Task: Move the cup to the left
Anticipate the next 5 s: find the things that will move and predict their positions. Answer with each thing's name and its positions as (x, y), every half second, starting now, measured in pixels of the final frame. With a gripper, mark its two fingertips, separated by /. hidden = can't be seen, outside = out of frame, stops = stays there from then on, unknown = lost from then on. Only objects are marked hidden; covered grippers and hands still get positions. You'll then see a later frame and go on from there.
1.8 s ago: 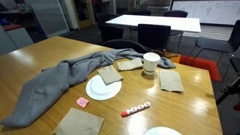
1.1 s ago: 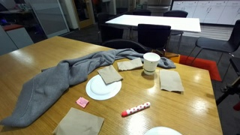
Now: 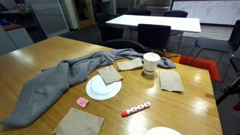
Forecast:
gripper: outside outside outside (176, 5)/(176, 12) (169, 20)/(168, 29) (165, 35)/(164, 44) (166, 39)/(164, 48) (164, 43)/(164, 52) (159, 49)/(160, 58) (154, 54)/(156, 64) (152, 60)/(153, 68)

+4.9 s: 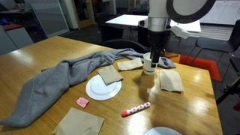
white paper cup: (151, 64) (151, 64) (153, 63) (155, 62) (156, 55) (151, 57) (149, 62) (145, 68) (142, 73) (140, 76) (138, 79)
gripper: (152, 59)/(154, 67) (152, 65)/(152, 68) (152, 66)/(152, 66) (156, 64)/(156, 64) (160, 56)/(160, 57) (157, 58)/(157, 58) (156, 63)/(156, 63) (155, 71)/(156, 71) (146, 76)/(146, 77) (145, 81)/(146, 82) (140, 77)/(151, 84)

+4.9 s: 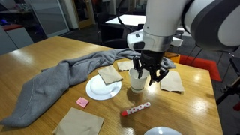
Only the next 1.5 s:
gripper: (140, 78)/(150, 84) (139, 68)/(157, 79) (147, 56)/(170, 67) (152, 38)/(179, 50)

